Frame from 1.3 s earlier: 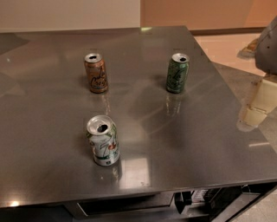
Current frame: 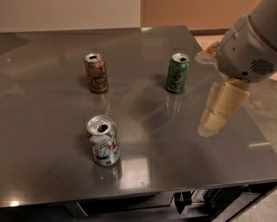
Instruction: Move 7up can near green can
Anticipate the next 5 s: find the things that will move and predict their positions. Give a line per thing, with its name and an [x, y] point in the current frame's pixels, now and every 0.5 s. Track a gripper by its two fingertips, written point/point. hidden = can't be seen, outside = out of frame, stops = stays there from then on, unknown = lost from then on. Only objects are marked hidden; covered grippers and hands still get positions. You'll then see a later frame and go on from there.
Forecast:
white and green 7up can: [103, 140] [103, 140] [103, 140] [103, 140] [103, 140] [104, 140] [107, 138] [115, 132] [140, 118] [166, 106] [187, 94]
robot gripper: [205, 133]/[197, 59] [177, 145]/[169, 70] [150, 157]/[142, 81] [126, 168]/[119, 91] [112, 173]/[108, 98] [104, 171]/[102, 105] [104, 157]/[102, 116] [110, 142]/[109, 118] [135, 126]/[135, 104] [160, 112]/[160, 92] [181, 97]/[180, 80]

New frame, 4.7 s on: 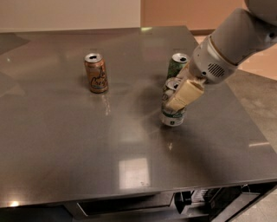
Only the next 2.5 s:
white and green 7up can: [174, 102] [190, 90] [198, 86] [201, 85] [199, 84] [197, 83]
robot gripper: [168, 107]/[168, 88] [185, 93]/[184, 77] [192, 88]/[190, 73] [195, 87]/[193, 73] [193, 87]/[191, 72] [190, 95]/[195, 65]

